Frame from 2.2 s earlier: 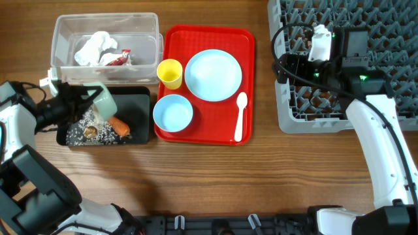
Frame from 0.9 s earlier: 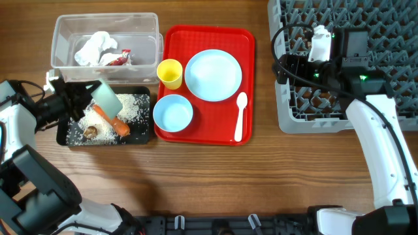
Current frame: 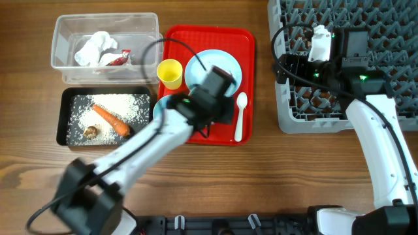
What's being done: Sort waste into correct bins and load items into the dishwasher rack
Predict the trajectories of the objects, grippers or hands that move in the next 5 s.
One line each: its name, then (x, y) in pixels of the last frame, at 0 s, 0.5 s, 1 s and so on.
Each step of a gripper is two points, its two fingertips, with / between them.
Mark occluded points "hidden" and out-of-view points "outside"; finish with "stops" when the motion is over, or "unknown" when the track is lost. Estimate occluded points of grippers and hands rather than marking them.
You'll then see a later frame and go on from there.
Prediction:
green bowl: (208, 104) (217, 118) (217, 118) (217, 118) (217, 118) (217, 118) (217, 118) (217, 118) (217, 112) (257, 65) (314, 8)
robot's left gripper: (225, 108)/(225, 108) (224, 112)/(232, 114) (224, 81)/(248, 85) (147, 58)/(178, 47) (102, 55)/(132, 35) (100, 58)/(129, 38) stops
robot's right gripper: (272, 66)/(301, 68) (272, 67)/(301, 70) (269, 59)/(297, 60) (242, 72)/(268, 68) (229, 95)/(252, 87) (227, 101)/(246, 92) (221, 103)/(242, 91) (224, 111)/(238, 103) (231, 109)/(231, 109) (277, 49)/(277, 49) (347, 4)/(347, 4)

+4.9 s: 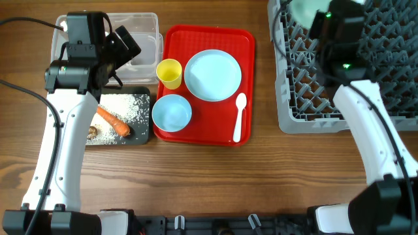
green bowl: (311, 8) (327, 8) (343, 9) (348, 10) (337, 14) (329, 22) hidden (327, 29) stops
robot's right gripper: (340, 7)/(341, 7) outside (370, 14)/(370, 14) (369, 14)/(369, 14) (344, 24)/(351, 22) (307, 28)/(338, 20) (277, 34)/(311, 29) (210, 73)/(231, 67) (190, 102)/(206, 98) (184, 109)/(191, 107) (189, 109)/(189, 109)

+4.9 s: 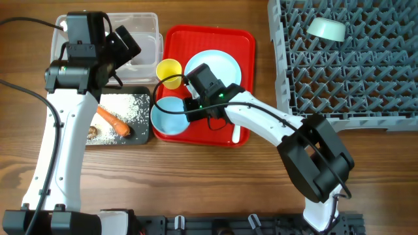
light blue bowl: (170, 116) (176, 105) (267, 75) (357, 46) hidden hidden (354, 52) (347, 55) (323, 69) (316, 75) (316, 75)
robot's right gripper: (188, 110)/(189, 110) (196, 97)/(196, 97) (329, 29)/(329, 29) outside (375, 51)/(375, 50) (352, 48)/(352, 48) (362, 40)/(362, 40) (342, 48)/(342, 48) (307, 60)/(320, 42) (278, 56)/(302, 38) (193, 59)/(217, 47)

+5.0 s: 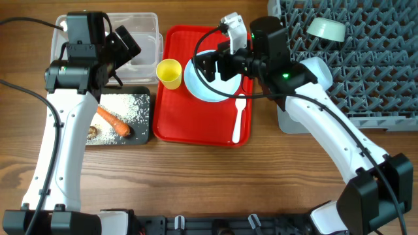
light blue plate: (213, 75) (213, 75) (212, 75) (210, 76) (227, 66) (312, 20) (358, 12) (370, 30) (370, 50) (373, 47) (373, 47)
robot's right gripper: (193, 59)/(217, 47) (209, 68)/(237, 68) (221, 77)/(243, 78) (229, 78)/(236, 79) (242, 77)/(242, 77) outside outside (407, 13)/(407, 13) (361, 12)/(402, 5) (275, 1)/outside (209, 68)/(235, 61)

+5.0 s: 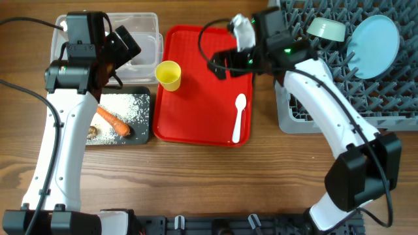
white plastic spoon: (240, 117) (240, 117) (239, 116) (239, 115) (239, 110) (289, 80) (374, 83) (369, 97) (367, 103) stops
robot's right gripper: (209, 68)/(235, 61) (227, 90)/(248, 84) (223, 117)/(241, 112) (233, 117)/(241, 115) (236, 107)/(238, 107) (297, 58)/(300, 58) (383, 80)/(385, 82) (372, 84)/(384, 100) (319, 35)/(345, 40) (181, 59)/(201, 54) (197, 54)/(216, 54)

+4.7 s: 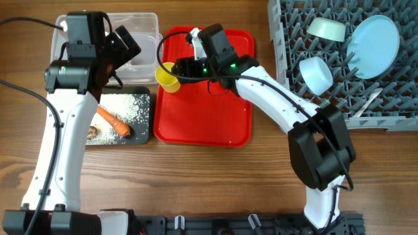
yellow cup: (168, 77) (168, 77) (168, 77) (168, 77) (168, 77) (176, 73) (192, 58) (201, 37) (208, 35) (213, 29) (215, 28)
robot's left gripper: (100, 60)/(130, 40) (106, 55)/(135, 35) (199, 75)/(226, 76) (187, 76)/(213, 81) (176, 76)/(198, 82) (186, 81)/(186, 81) (191, 45)/(191, 45) (197, 34)/(197, 34) (204, 30)/(204, 30) stops
robot's right gripper: (173, 70)/(192, 66) (228, 44)/(247, 47) (248, 45)/(267, 49) (248, 48)/(267, 51) (248, 51)/(268, 54) (248, 51)/(268, 54) (252, 43)/(265, 41) (222, 50)/(221, 35) (212, 49)/(213, 36) (213, 42)/(214, 28) (214, 40)/(214, 25)

